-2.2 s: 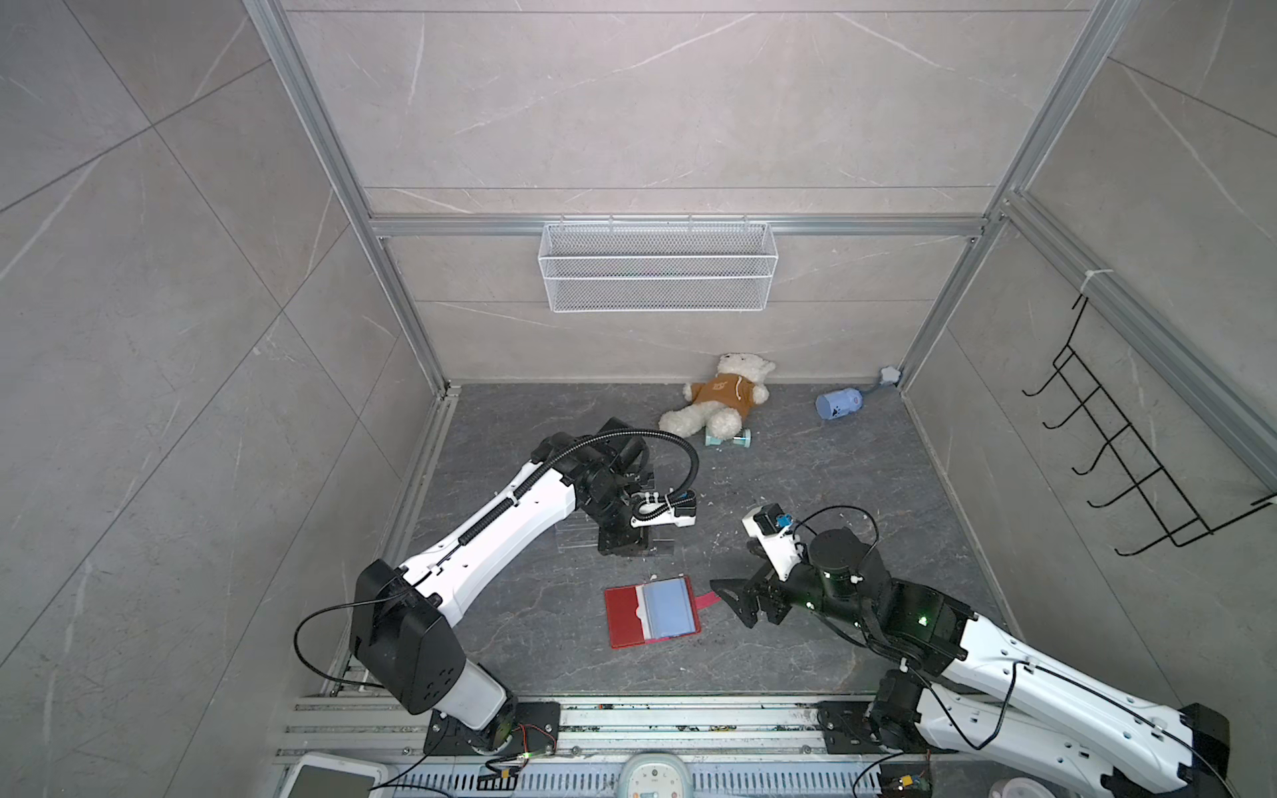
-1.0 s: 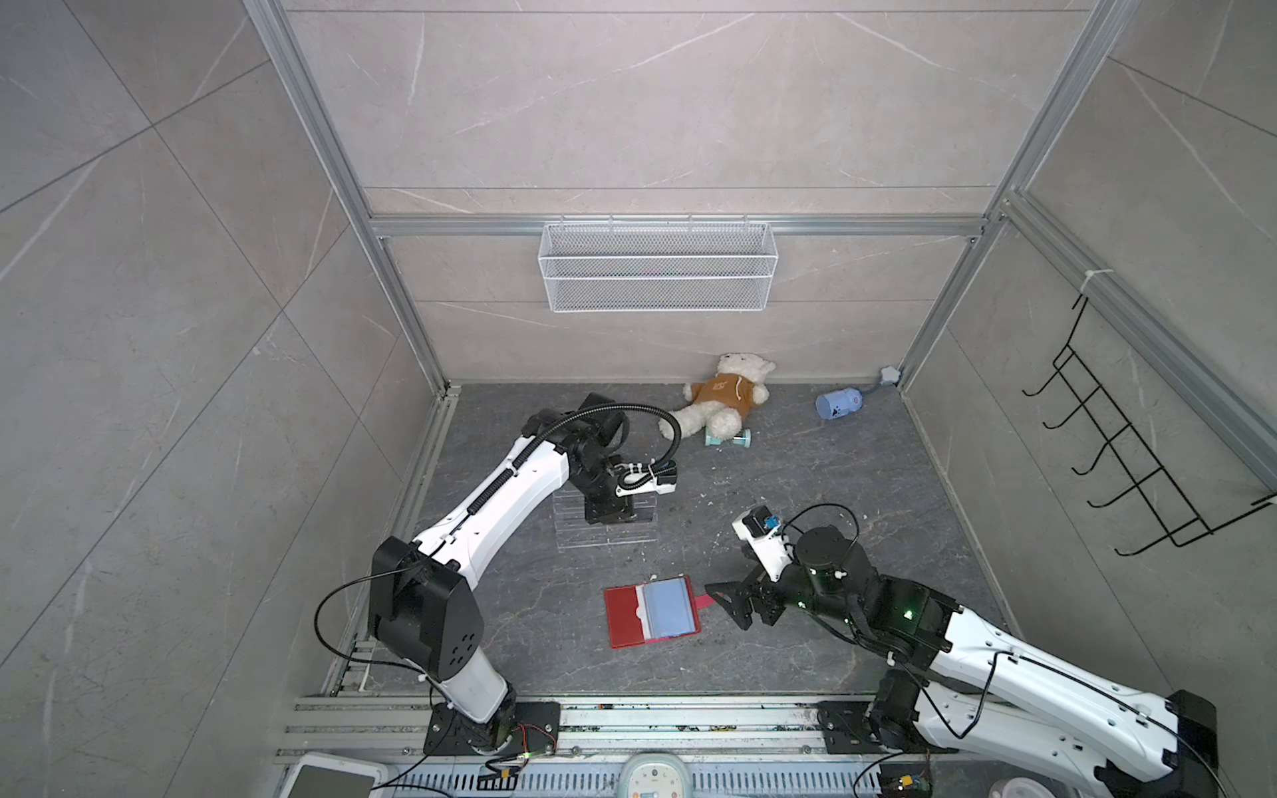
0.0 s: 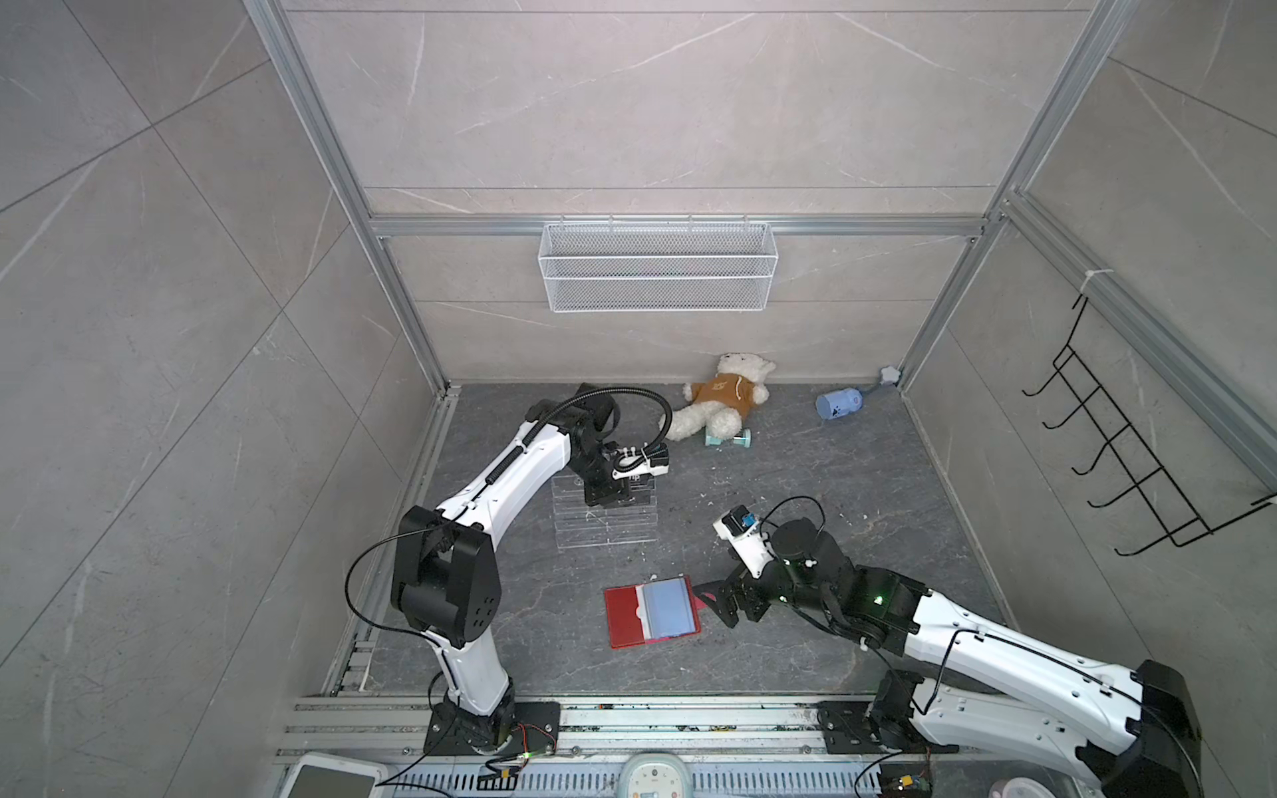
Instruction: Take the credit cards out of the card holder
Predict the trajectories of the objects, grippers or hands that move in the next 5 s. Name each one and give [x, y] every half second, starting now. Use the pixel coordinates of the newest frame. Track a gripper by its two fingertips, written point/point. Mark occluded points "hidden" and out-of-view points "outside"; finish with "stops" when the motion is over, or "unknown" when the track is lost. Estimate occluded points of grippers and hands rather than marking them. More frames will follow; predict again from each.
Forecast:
robot's left gripper: [629, 496]/[629, 497] [632, 480]/[632, 481] [635, 470]/[635, 471] [633, 465]/[633, 466] [631, 466]/[631, 467] [633, 470]/[633, 471] [633, 471]/[633, 472] [633, 469]/[634, 474] [632, 466]/[634, 474] [631, 453]/[633, 464] [629, 421]/[634, 437]

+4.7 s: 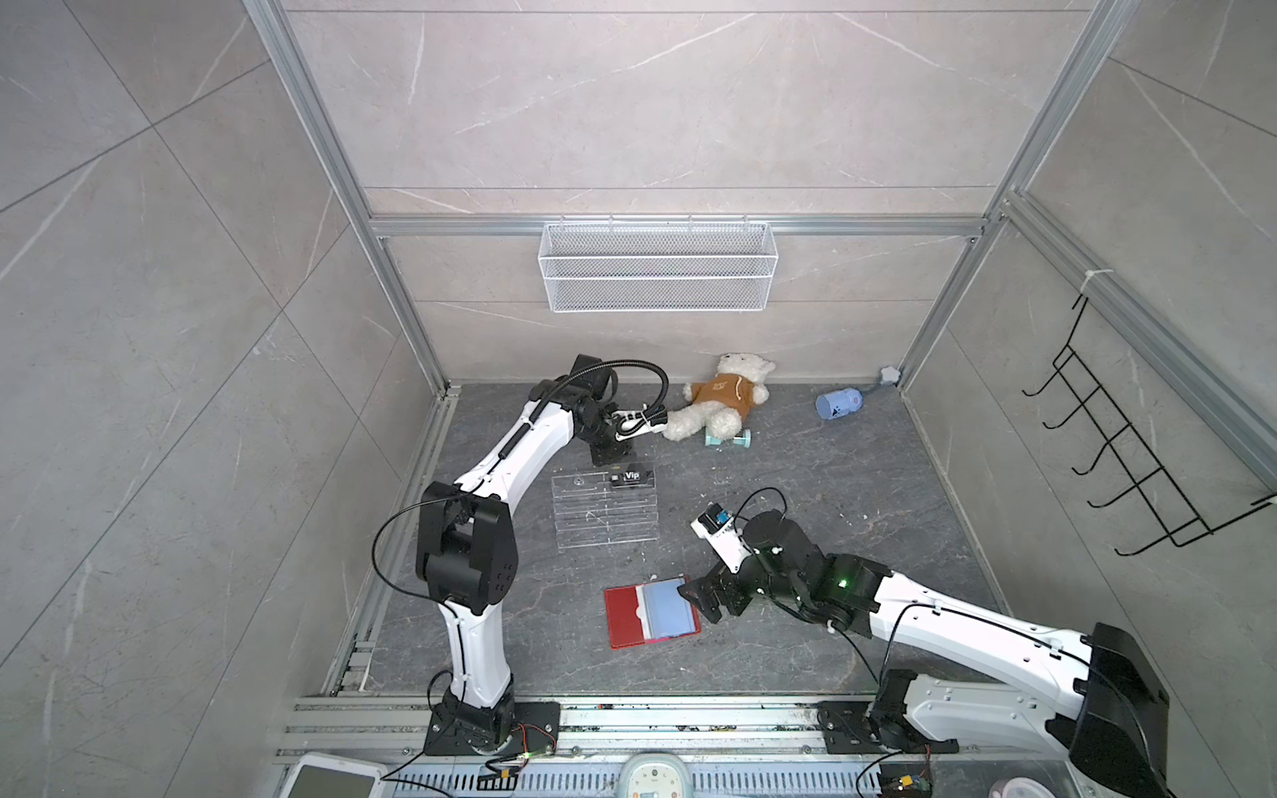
robot's left gripper: [632, 443]/[634, 456] [624, 402]/[634, 427] [601, 388]/[626, 426] [582, 400]/[617, 442] [562, 429]/[609, 474] [536, 463]/[591, 496] [522, 484]/[578, 502] [526, 485]/[581, 500] [532, 481]/[586, 496] [520, 486]/[571, 496] [500, 487]/[550, 492]
robot's right gripper: [679, 591]/[713, 553] [684, 582]/[718, 545] [693, 576]/[729, 541] [712, 561]/[753, 530] [732, 555]/[777, 527] [762, 547]/[812, 524] [789, 546]/[844, 530] [787, 548]/[843, 534] [783, 532]/[839, 522] [794, 508]/[847, 508] [819, 491]/[870, 499]

